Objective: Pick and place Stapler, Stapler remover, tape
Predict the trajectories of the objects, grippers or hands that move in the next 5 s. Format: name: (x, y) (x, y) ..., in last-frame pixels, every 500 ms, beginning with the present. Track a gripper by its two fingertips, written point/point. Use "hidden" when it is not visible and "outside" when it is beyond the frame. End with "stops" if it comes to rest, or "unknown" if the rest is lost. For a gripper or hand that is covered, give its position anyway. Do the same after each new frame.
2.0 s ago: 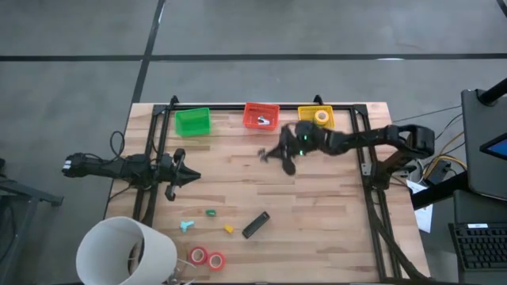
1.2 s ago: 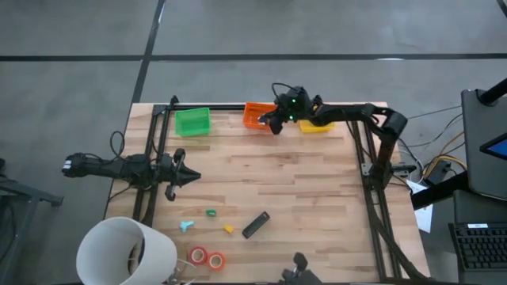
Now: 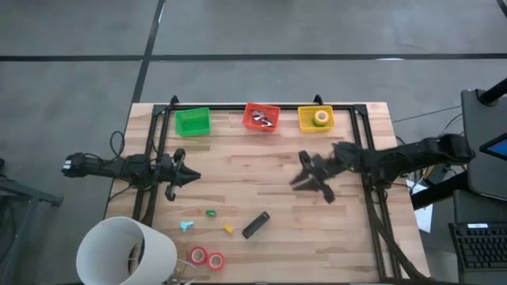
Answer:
orange tape roll: (215, 261) (215, 261) (215, 261) (215, 261) (215, 261) (215, 261) (215, 261) (215, 261) (217, 260) (236, 238) (256, 216)
robot's left gripper: (201, 176)/(201, 178) (201, 176)/(201, 178) (195, 155)/(195, 157) (189, 136)/(189, 137) (215, 170)/(216, 172) (216, 200)/(218, 209) (220, 232)/(219, 243) (217, 247)/(215, 258) (219, 251)/(218, 258) (225, 252)/(225, 254) (251, 212)/(251, 214)
robot's right gripper: (292, 187)/(290, 183) (312, 208)/(309, 205) (314, 210)/(311, 208) (314, 212)/(312, 210) stops

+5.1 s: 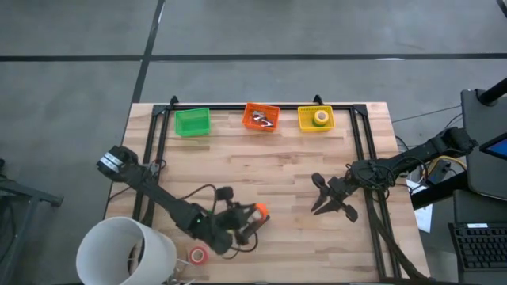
orange tape roll: (260, 211) (278, 189) (282, 192) (286, 194) (286, 193) (289, 183) (296, 157) hidden hidden hidden hidden
robot's left gripper: (255, 204)/(256, 207) (273, 182)/(274, 185) (277, 185)/(278, 187) (280, 186)/(281, 189) (280, 185)/(281, 188) (279, 180)/(282, 188) (274, 169)/(280, 181) stops
robot's right gripper: (314, 214)/(312, 212) (306, 208)/(301, 200) (297, 202)/(292, 192) (287, 204)/(283, 193) (286, 204)/(283, 198) (286, 202)/(285, 199) (288, 175)/(288, 173) (305, 129)/(306, 127) (304, 121)/(305, 120) (305, 125)/(306, 124) (304, 123)/(310, 118)

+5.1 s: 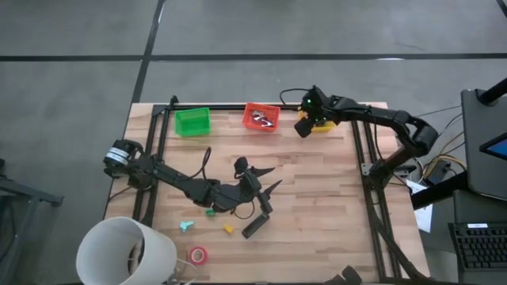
red tape roll: (198, 256) (198, 256) (198, 256) (198, 256) (198, 256) (198, 256) (198, 256) (208, 249) (224, 237) (246, 216) (268, 194)
robot's left gripper: (274, 167)/(280, 178) (273, 171)/(279, 182) (256, 201)/(259, 213) (231, 221)/(231, 232) (215, 233)/(212, 245) (203, 243)/(200, 252) (202, 245)/(199, 253) (204, 248)/(203, 250) (221, 235)/(220, 239) (249, 201)/(250, 204) (267, 183)/(269, 186)
robot's right gripper: (303, 123)/(310, 117) (299, 136)/(305, 128) (298, 168)/(301, 159) (299, 193)/(298, 183) (300, 196)/(299, 185) (299, 194)/(298, 184) (299, 194)/(298, 184) (299, 194)/(298, 184) (299, 195)/(298, 184) (307, 215)/(303, 204) (320, 234)/(312, 222)

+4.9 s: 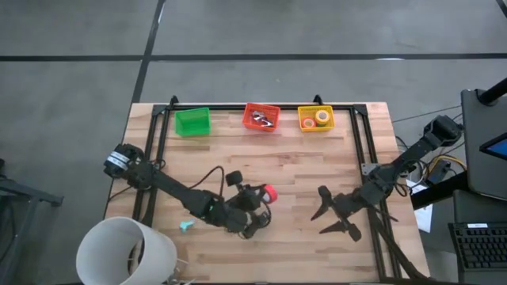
red tape roll: (268, 194) (271, 193) (272, 193) (273, 193) (273, 193) (275, 193) (284, 190) (294, 188) (300, 187) (304, 186) (304, 187)
robot's left gripper: (265, 184)/(267, 187) (270, 184)/(271, 187) (270, 184)/(272, 187) (271, 184)/(272, 187) (271, 184)/(273, 186) (271, 184)/(273, 186) (281, 178)/(282, 181) (292, 180)/(293, 183) (297, 178)/(298, 181) (302, 176)/(303, 180) (302, 177)/(304, 181)
robot's right gripper: (319, 233)/(311, 221) (320, 233)/(312, 222) (318, 231)/(311, 218) (318, 231)/(311, 218) (317, 229)/(311, 217) (317, 229)/(311, 217) (312, 220)/(308, 207) (307, 207)/(306, 193) (305, 204)/(303, 191) (305, 202)/(303, 191) (304, 197)/(304, 195)

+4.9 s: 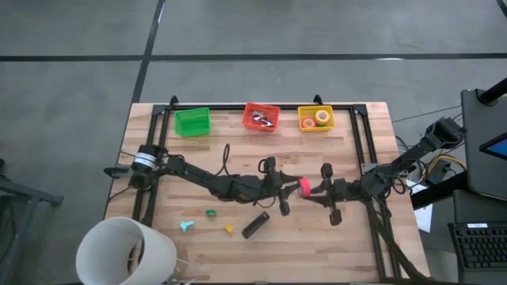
red tape roll: (304, 187) (304, 186) (306, 179) (309, 170) (312, 161) (313, 149) (312, 139) (312, 131) (312, 122) (312, 117) hidden
robot's left gripper: (302, 176)/(303, 180) (294, 170)/(299, 181) (288, 178)/(292, 189) (286, 182)/(290, 193) (284, 182)/(288, 194) (285, 180)/(289, 192) (288, 179)/(291, 190) (283, 177)/(285, 189) (271, 174)/(273, 185) stops
robot's right gripper: (304, 197)/(304, 195) (303, 194)/(303, 193) (303, 187)/(303, 185) (307, 177)/(307, 175) (308, 167)/(309, 165) (308, 155)/(310, 153) (308, 145)/(309, 144) (310, 135)/(312, 133) (309, 125)/(310, 123) (308, 118)/(310, 117) (310, 120)/(311, 119)

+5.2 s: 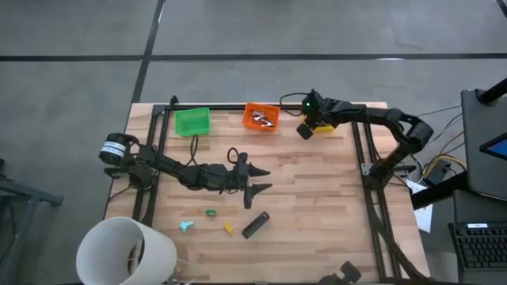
robot's left gripper: (270, 172)/(272, 183) (270, 172)/(272, 183) (270, 172)/(272, 183) (270, 172)/(272, 183) (270, 173)/(272, 184) (269, 187)/(269, 197) (269, 191)/(269, 201) (262, 205)/(261, 214) (255, 210)/(259, 218) (228, 206)/(232, 216) (196, 211)/(201, 219)
robot's right gripper: (309, 122)/(310, 120) (309, 124)/(310, 122) (310, 124)/(311, 122) (310, 125)/(313, 123) (309, 124)/(316, 117) (302, 143)/(307, 135) (296, 172)/(297, 162) (296, 178)/(297, 169) stops

